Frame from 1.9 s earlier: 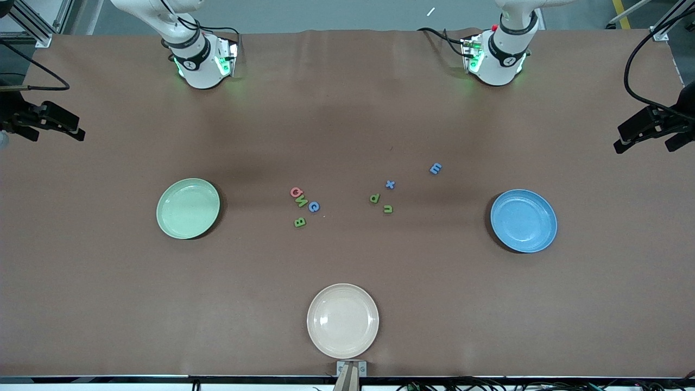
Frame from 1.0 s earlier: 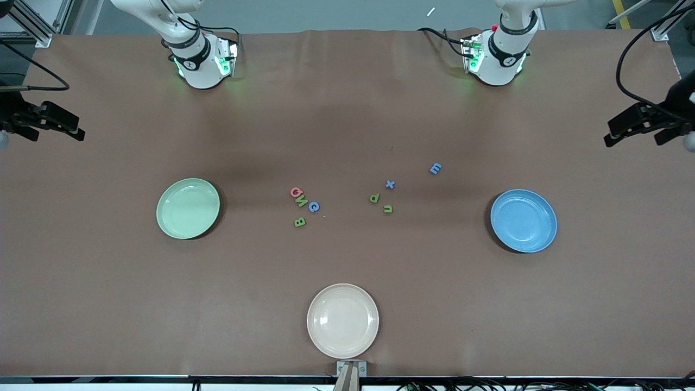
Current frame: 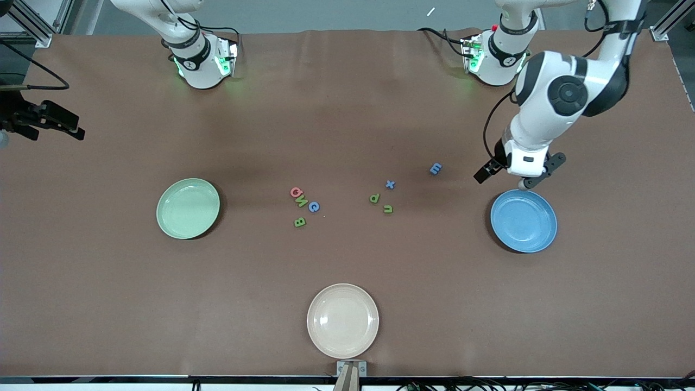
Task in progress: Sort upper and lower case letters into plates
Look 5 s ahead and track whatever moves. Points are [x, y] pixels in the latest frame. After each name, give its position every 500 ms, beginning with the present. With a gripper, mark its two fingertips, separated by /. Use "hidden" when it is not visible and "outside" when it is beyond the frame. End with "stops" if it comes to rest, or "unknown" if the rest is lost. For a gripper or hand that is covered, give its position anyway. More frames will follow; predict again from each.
blue letter m: [435, 168] [435, 168] hidden [435, 168] hidden hidden hidden hidden [486, 201] [520, 205] [530, 208]
robot's left gripper: [479, 181]/[502, 163] [452, 182]/[471, 164] [430, 178]/[451, 163] [421, 174]/[440, 157] [426, 176]/[444, 159] [427, 175]/[442, 161] [430, 174]/[438, 165] [433, 177]/[441, 170] [473, 201]/[483, 194] [519, 208]/[531, 204] [527, 205]/[539, 204]
robot's right gripper: [44, 139]/[85, 139] [44, 142]/[85, 142] [67, 178]/[105, 178] [126, 191]/[160, 196] [211, 214]/[243, 218] [258, 224]/[288, 225] [275, 227]/[303, 226] [281, 224]/[307, 222] [286, 222]/[312, 219] [287, 224]/[308, 221] [290, 225]/[306, 223]

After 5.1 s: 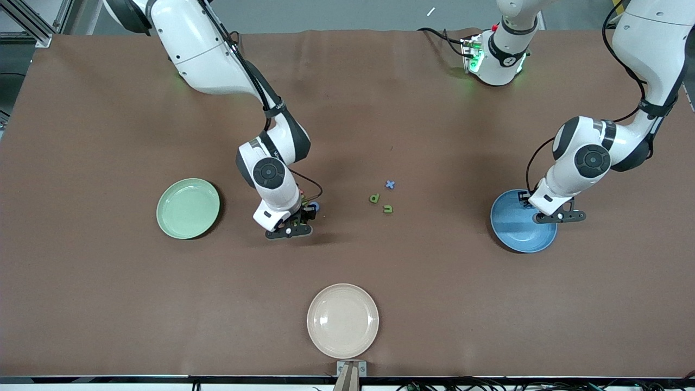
robot's left gripper: [526, 205]/[538, 204] [523, 206]/[538, 205] [497, 210]/[527, 212] [445, 203]/[475, 202] [401, 190]/[429, 189] [381, 186]/[408, 185] [375, 185]/[400, 185] [377, 187]/[394, 187] [380, 188]/[388, 188] [398, 195]/[406, 195] [448, 214]/[457, 214]
robot's right gripper: [290, 226]/[306, 223] [279, 231]/[290, 230] [221, 223]/[233, 221] [184, 202]/[195, 200] [186, 197]/[196, 196] [186, 196]/[196, 194] [186, 196]/[200, 194] [185, 193]/[212, 190] [228, 193]/[256, 194] [270, 194]/[297, 197] [305, 195]/[328, 207]

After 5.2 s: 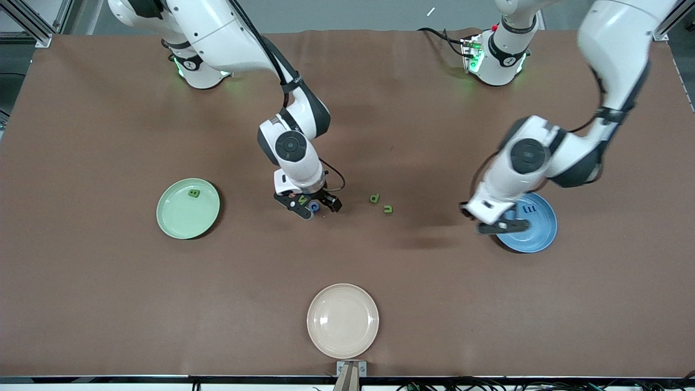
robot's left gripper: [474, 218]/[483, 218] [531, 226]/[540, 226] [527, 231]/[535, 232] [530, 232]/[539, 233] [511, 232]/[539, 233] [447, 219]/[478, 218] [401, 213]/[430, 209] [377, 213]/[404, 208] [377, 210]/[397, 207] [381, 210]/[393, 208] [386, 214]/[394, 212]
robot's right gripper: [312, 197]/[334, 211] [313, 200]/[333, 215] [312, 204]/[327, 215] [313, 206]/[325, 215] [312, 208]/[323, 216] [311, 209]/[319, 215] [290, 212]/[298, 218] [222, 213]/[233, 216] [176, 213]/[186, 214] [168, 210]/[178, 211] [177, 209]/[186, 210]

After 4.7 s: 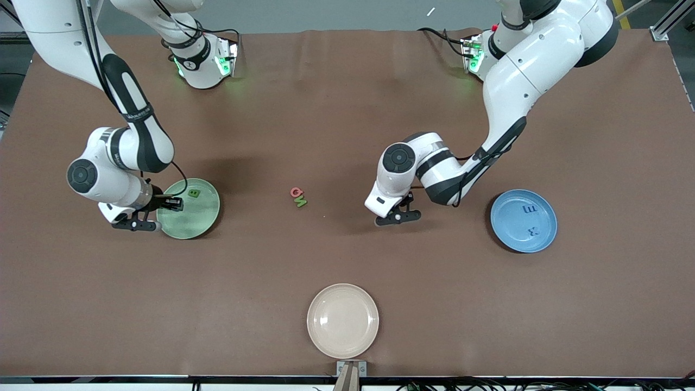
green letter N: [301, 202] [301, 202] [301, 202] [301, 202] [301, 202] hidden hidden hidden hidden [277, 205] [277, 205]
robot's left gripper: [383, 210]/[391, 209] [390, 218]/[398, 216] [433, 227]/[442, 226] [492, 220]/[501, 220] [514, 213]/[523, 213] [509, 207]/[517, 208] [501, 210]/[524, 211] [467, 205]/[497, 210] [404, 197]/[433, 200] [367, 195]/[395, 198] [362, 197]/[386, 199]
robot's right gripper: [173, 209]/[182, 210] [177, 209]/[187, 210] [170, 205]/[195, 206] [212, 198]/[239, 202] [271, 205]/[298, 201] [287, 209]/[310, 203] [292, 210]/[309, 206] [294, 211]/[305, 208] [279, 206]/[280, 206] [251, 209]/[253, 209] [254, 208]/[276, 204]

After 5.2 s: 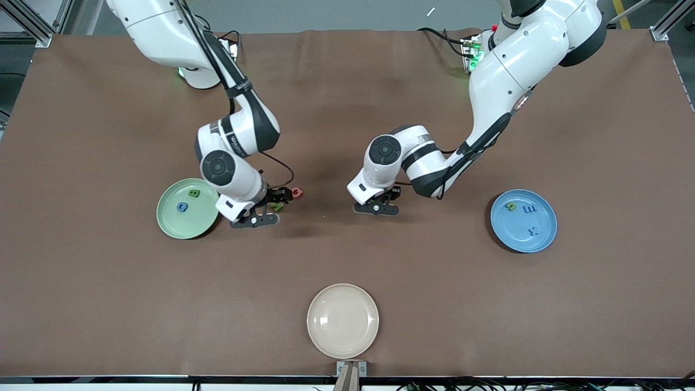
green letter N: [277, 205] [277, 205] [277, 205] [277, 205] [275, 205] [243, 208] [201, 206] stops
robot's left gripper: [364, 198]/[382, 200] [369, 200]/[378, 201] [370, 201]/[378, 201] [387, 213]/[396, 212] [447, 219]/[457, 218] [502, 223]/[511, 222] [528, 228]/[537, 228] [528, 231]/[537, 231] [529, 230]/[537, 231] [530, 230]/[541, 231] [527, 230]/[557, 232]
robot's right gripper: [258, 207]/[286, 203] [267, 207]/[292, 203] [266, 209]/[288, 205] [267, 209]/[285, 206] [269, 209]/[281, 207] [236, 210]/[248, 206] [197, 210]/[208, 207] [196, 208]/[208, 205] [201, 203]/[229, 198] [263, 193]/[291, 195] [281, 187]/[308, 189]

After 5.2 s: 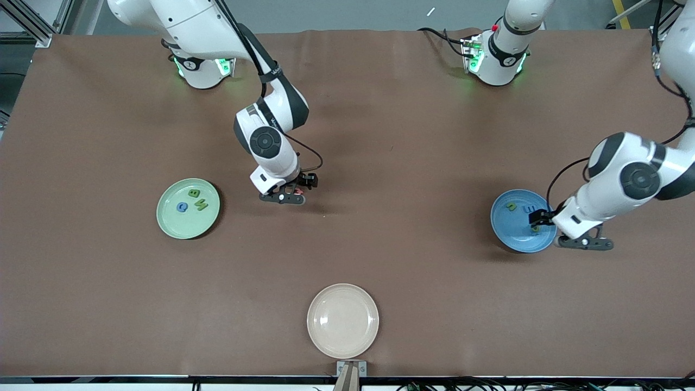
red letter Q: [296, 192] [296, 192] hidden hidden hidden hidden [189, 217] stops
robot's left gripper: [534, 226]/[565, 228] [547, 223]/[579, 224] [551, 226]/[584, 227] [552, 226]/[585, 227] [545, 229]/[575, 233] [557, 224]/[589, 226] [565, 202]/[602, 203] [572, 186]/[611, 186] [586, 174]/[626, 175] [601, 166]/[643, 166] [611, 154]/[656, 155]
robot's right gripper: [286, 186]/[310, 188] [292, 189]/[312, 190] [290, 194]/[310, 196] [294, 195]/[308, 195] [286, 196]/[298, 197] [224, 212]/[237, 211] [186, 219]/[199, 217] [185, 223]/[198, 220] [176, 227]/[201, 222] [158, 219]/[188, 213] [99, 206]/[134, 203]

